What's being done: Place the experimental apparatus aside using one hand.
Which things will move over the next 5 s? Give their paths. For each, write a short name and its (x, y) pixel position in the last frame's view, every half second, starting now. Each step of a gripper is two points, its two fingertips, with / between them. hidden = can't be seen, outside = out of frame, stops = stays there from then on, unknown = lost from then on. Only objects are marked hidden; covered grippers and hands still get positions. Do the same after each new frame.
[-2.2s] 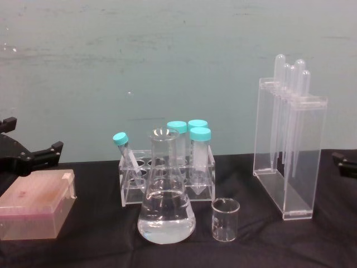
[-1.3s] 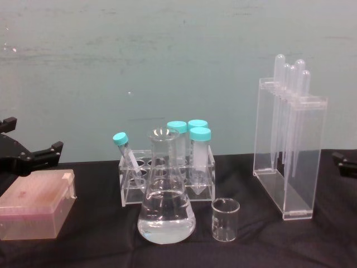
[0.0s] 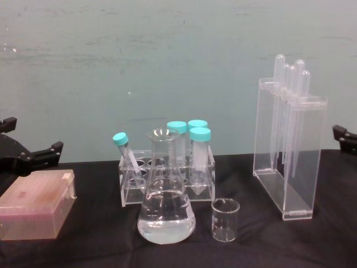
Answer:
robot's right gripper: (338, 131)/outside (305, 107)/(353, 79) (293, 88)/(344, 67) (284, 84)/(335, 72) (278, 87)/(329, 77) (280, 91)/(333, 82) (280, 91)/(332, 83) (275, 92)/(326, 84) (273, 93)/(323, 86) stops

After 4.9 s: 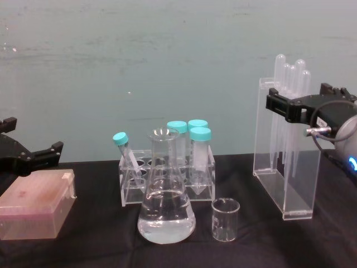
robot's right gripper: (273, 94)/(323, 89) (270, 96)/(319, 89) (268, 96)/(317, 90) (267, 97)/(315, 91) (268, 98)/(316, 92) (268, 98)/(316, 92) (268, 98)/(316, 91) (268, 98)/(316, 91) (277, 96)/(307, 92) stops

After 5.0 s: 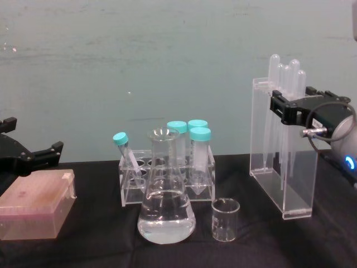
clear acrylic rack with pipettes: (284, 141) (286, 141) (291, 140) (295, 136) (306, 133) (317, 129) (329, 126) (340, 123) (348, 122) (356, 122) (356, 124)
robot's right gripper: (277, 97)/(306, 93) (280, 96)/(309, 93) (284, 93)/(313, 90) (288, 89)/(318, 86) (300, 84)/(329, 81) (312, 82)/(342, 79) (324, 79)/(353, 76) (338, 76)/outside (347, 75)/outside outside outside

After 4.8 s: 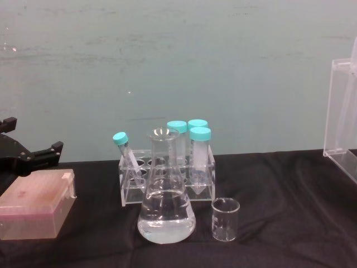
clear acrylic rack with pipettes: (356, 123) (356, 125) (356, 127) (356, 129) (356, 131) (356, 133) stops

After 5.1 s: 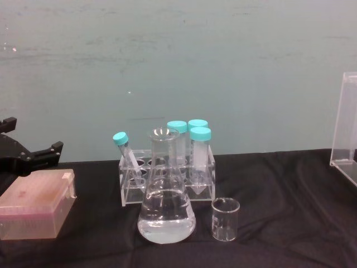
robot's right gripper: outside outside outside outside outside outside (343, 35)/outside (292, 54)/(329, 39) (265, 101)/(295, 81) (260, 144)/(284, 121) (248, 177)/(267, 150)

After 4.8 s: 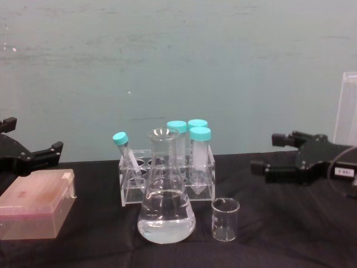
robot's right gripper: (252, 165)/(273, 139) (243, 187)/(260, 158) (233, 203)/(246, 170) (225, 215)/(236, 180) (221, 220)/(231, 184) (215, 218)/(227, 184) (215, 223)/(226, 189) (215, 223)/(227, 190) (215, 223)/(227, 189) (216, 216)/(224, 195) (217, 214)/(224, 197)

